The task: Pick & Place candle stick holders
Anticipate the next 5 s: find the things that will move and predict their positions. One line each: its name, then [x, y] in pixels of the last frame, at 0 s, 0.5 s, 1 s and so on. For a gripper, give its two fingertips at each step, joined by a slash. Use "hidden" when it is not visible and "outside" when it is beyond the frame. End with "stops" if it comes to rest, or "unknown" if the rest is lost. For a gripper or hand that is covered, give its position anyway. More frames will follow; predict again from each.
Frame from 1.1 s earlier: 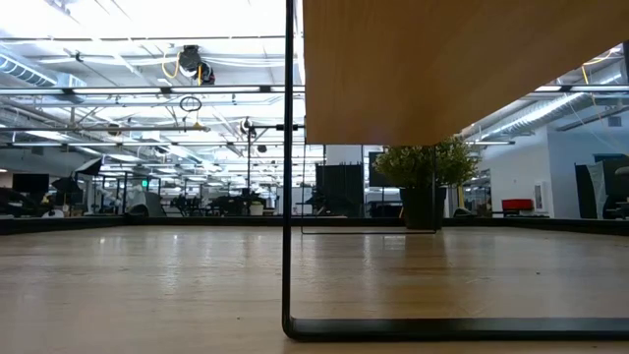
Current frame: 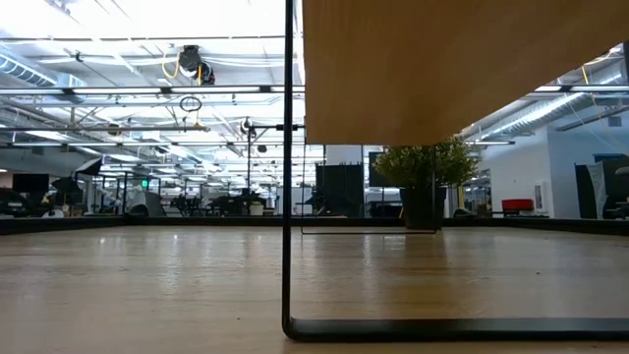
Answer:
robot's left gripper: outside outside outside outside outside outside [164, 39]/[164, 38] [142, 99]/[142, 99] [150, 104]/[149, 104] [160, 116]/[160, 115] [165, 119]/[165, 116]
robot's right gripper: outside [625, 9]/[625, 9] [547, 76]/[547, 76] [538, 101]/[538, 101] [520, 119]/[519, 119] stops

